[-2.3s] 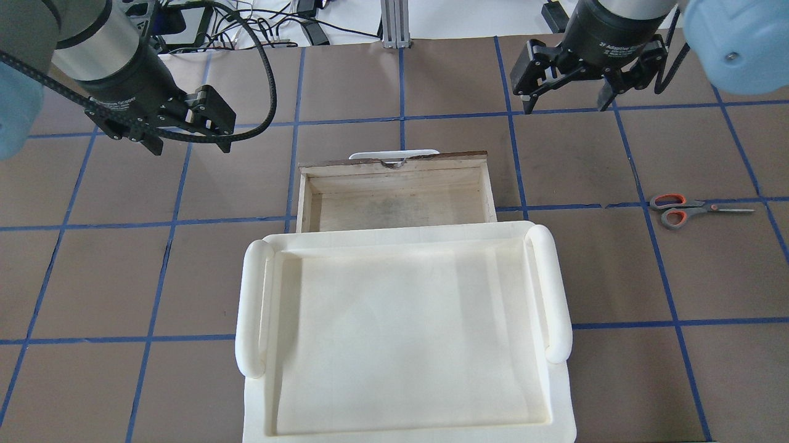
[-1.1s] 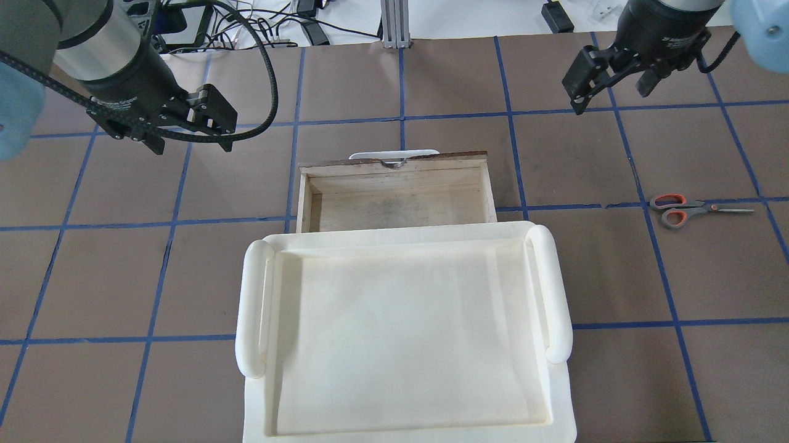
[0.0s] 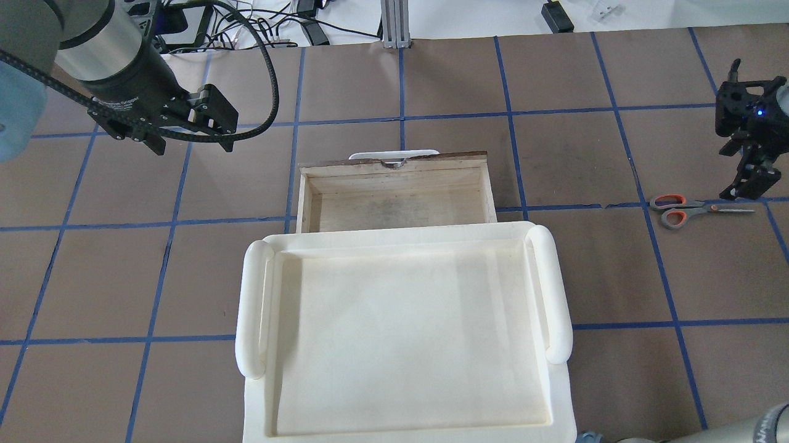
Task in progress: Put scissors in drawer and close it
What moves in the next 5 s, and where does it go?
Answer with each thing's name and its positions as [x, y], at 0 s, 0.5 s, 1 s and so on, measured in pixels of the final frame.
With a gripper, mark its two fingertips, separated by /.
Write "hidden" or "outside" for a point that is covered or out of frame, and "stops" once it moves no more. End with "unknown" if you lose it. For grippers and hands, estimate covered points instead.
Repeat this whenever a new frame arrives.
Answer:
scissors with orange-grey handles: [695, 210] [695, 210] [695, 210] [695, 210] [696, 211] [697, 210] [717, 185] [737, 159] [695, 123] [577, 124] [478, 156]
robot's right gripper: [722, 196]/[722, 156] [722, 211]/[711, 171] [708, 224]/[694, 185] [701, 231]/[689, 195] [700, 225]/[691, 200] [700, 218]/[695, 204] [727, 191]/[723, 177] [750, 153]/[744, 137] [703, 123]/[696, 106] [586, 130]/[582, 112] [486, 164]/[483, 147]

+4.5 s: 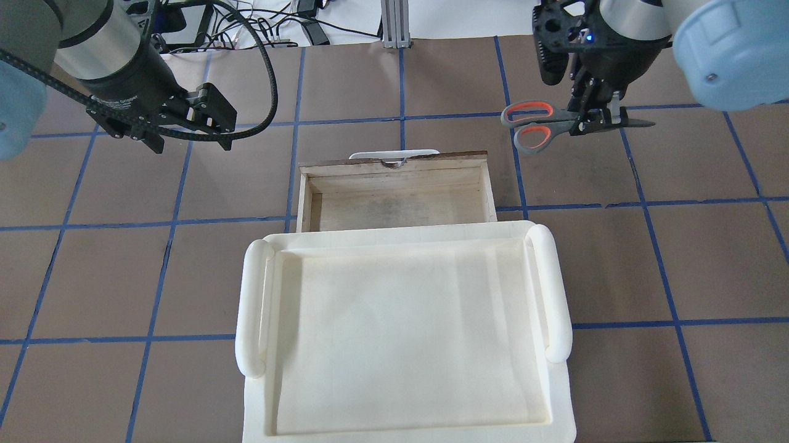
scissors with orange-grey handles: [567, 126] [471, 159] [422, 184] [383, 204] [377, 209] stops
robot's left gripper: [151, 144]/[218, 140] [151, 144]/[218, 140] [152, 144]/[219, 140] [153, 145]/[220, 141] [154, 145]/[220, 141] [154, 145]/[220, 141] [153, 145]/[220, 142] [153, 146]/[219, 142] [150, 141]/[215, 137] [168, 125]/[229, 122] [217, 110]/[275, 107]
robot's right gripper: [578, 133]/[574, 115] [478, 167]/[475, 149] [413, 199]/[411, 182] [385, 212]/[384, 197] [378, 220]/[378, 204] [378, 227]/[377, 195] [391, 192]/[393, 141] [482, 143]/[496, 91] [551, 126]/[593, 83] [553, 119]/[619, 99] [552, 110]/[626, 107]

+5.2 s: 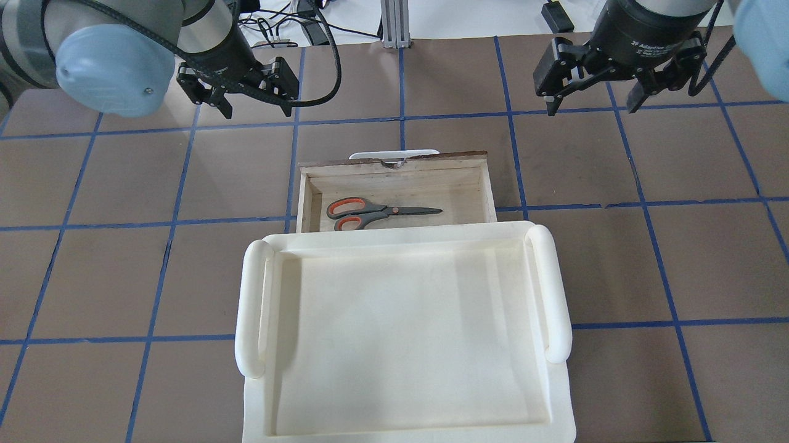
robot's left gripper: [235, 111]/[291, 108] [271, 112]/[322, 106] [314, 125]/[361, 113] [335, 145]/[379, 131] [337, 155]/[380, 141] [333, 160]/[377, 146] [332, 164]/[377, 150] [330, 169]/[376, 155] [330, 171]/[375, 157] [331, 168]/[375, 154] [333, 176]/[378, 162]

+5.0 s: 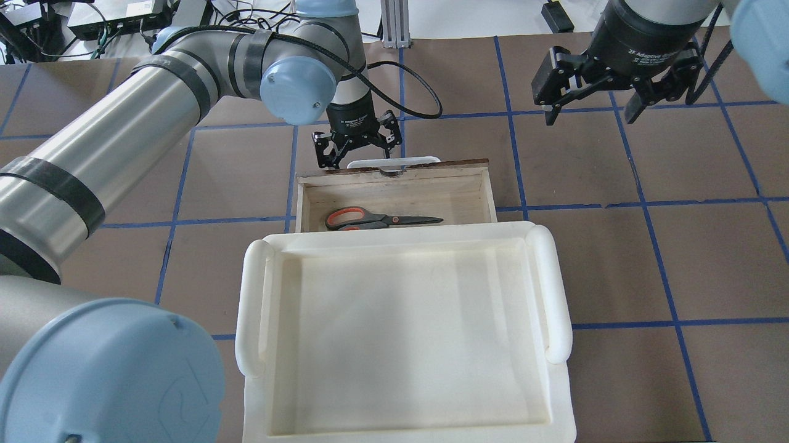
wooden drawer with white handle: [394, 209] [394, 213] [394, 224] [394, 236] [394, 245] [395, 255] [397, 269] [397, 274] [397, 279] [397, 282] hidden
robot's left gripper: [333, 175]/[378, 161] [332, 183]/[378, 169] [331, 192]/[377, 179] [331, 203]/[378, 190] [330, 211]/[378, 198] [326, 227]/[375, 214] [327, 238]/[377, 226] [328, 247]/[378, 235] [325, 245]/[375, 233] [327, 239]/[377, 226] [327, 249]/[378, 237]
robot's right gripper: [551, 119]/[624, 118] [551, 121]/[624, 120] [549, 121]/[622, 121] [548, 121]/[621, 121] [547, 122]/[620, 122] [544, 126]/[617, 126] stops

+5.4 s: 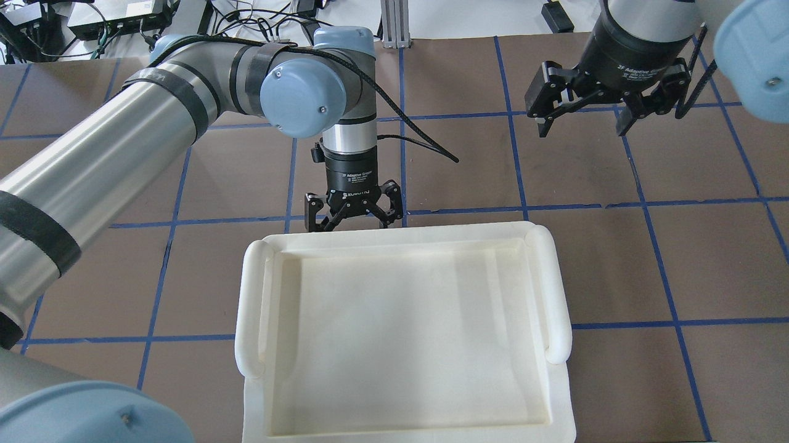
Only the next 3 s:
robot's left gripper: [324, 254]/[376, 242] [323, 250]/[375, 238] [322, 194]/[373, 179] [271, 114]/[325, 104] [170, 76]/[231, 77] [139, 91]/[204, 93] [138, 115]/[205, 112]
robot's right gripper: [543, 131]/[615, 131] [543, 131]/[615, 131] [545, 131]/[617, 131] [544, 131]/[615, 130] [543, 117]/[614, 116] stops

